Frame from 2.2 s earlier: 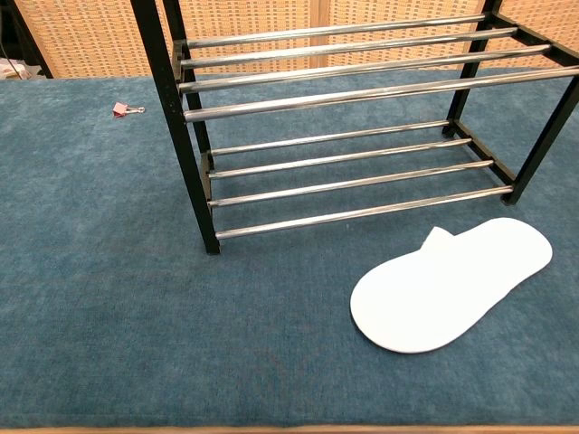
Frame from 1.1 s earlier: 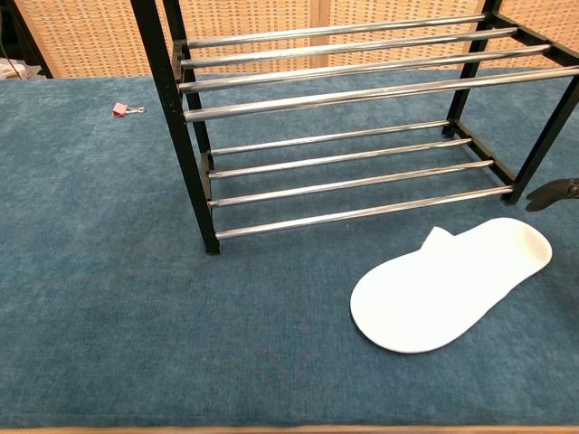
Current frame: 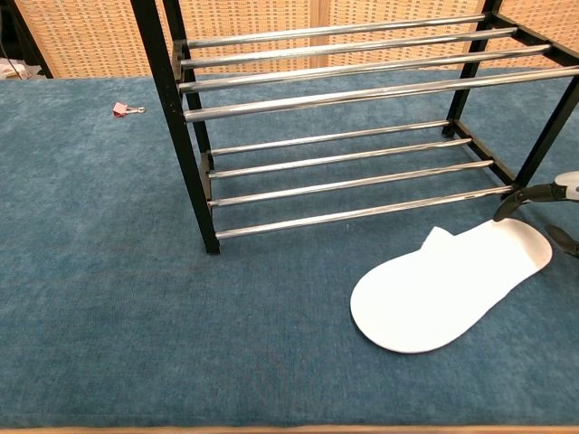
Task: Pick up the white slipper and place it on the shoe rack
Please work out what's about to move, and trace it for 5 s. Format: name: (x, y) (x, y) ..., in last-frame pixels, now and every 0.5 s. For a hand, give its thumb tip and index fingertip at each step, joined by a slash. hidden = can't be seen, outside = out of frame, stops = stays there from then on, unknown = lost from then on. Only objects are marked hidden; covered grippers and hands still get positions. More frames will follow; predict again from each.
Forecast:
white slipper: (448, 286) (451, 288) (465, 301) (465, 301) (465, 301) (456, 312) (440, 323) (437, 325) (437, 325) (437, 325) (442, 324)
five-fingered robot hand: (546, 227)/(494, 220) (566, 234)/(518, 236) (577, 281)/(554, 264) (577, 297)/(560, 290) (577, 278)/(563, 271) (577, 321)/(557, 312) (572, 341)/(546, 331) (570, 297)/(503, 257) (526, 294)/(441, 232) (477, 303)/(404, 251) (451, 300)/(412, 283)

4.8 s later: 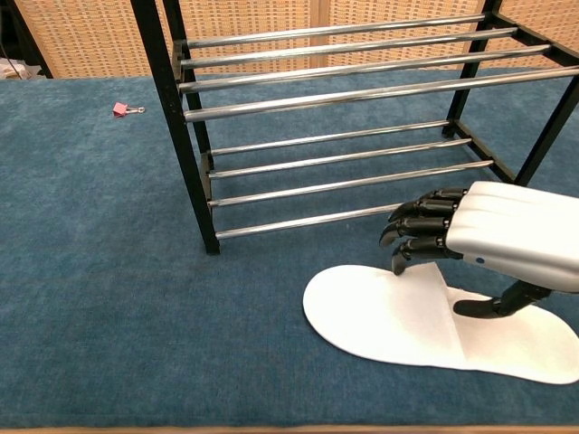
white slipper: (437, 325) (447, 323) (483, 286) (493, 233) (492, 219) (475, 204) (458, 198) (444, 200) (428, 184) (424, 176) (429, 167)
five-fingered robot hand: (453, 307)/(397, 274) (448, 291)/(429, 293) (489, 244)/(467, 242) (509, 191)/(488, 186) (498, 174)/(482, 167) (477, 161)/(464, 153) (457, 157)/(446, 149) (439, 162)/(429, 154) (423, 148)/(414, 139) (420, 141)/(413, 133) (428, 134)/(421, 126)

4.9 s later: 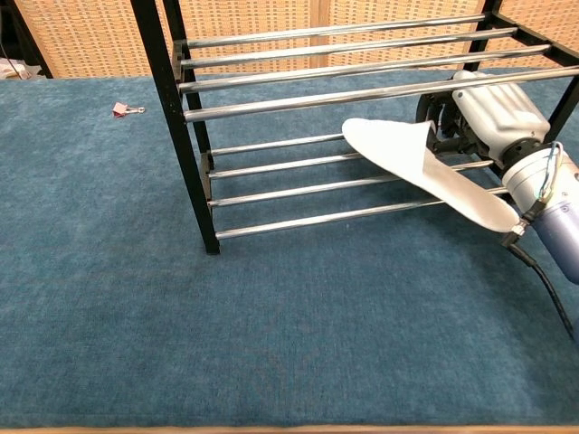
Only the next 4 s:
white slipper: (429, 168) (432, 163) (430, 155) (420, 162) (417, 165) stops
five-fingered robot hand: (428, 135)/(420, 127) (432, 130)/(425, 122) (429, 122)/(423, 113) (416, 130)/(408, 111) (408, 146)/(404, 105) (405, 167)/(404, 119) (420, 187)/(414, 132) (455, 233)/(434, 176) (556, 260)/(547, 191)

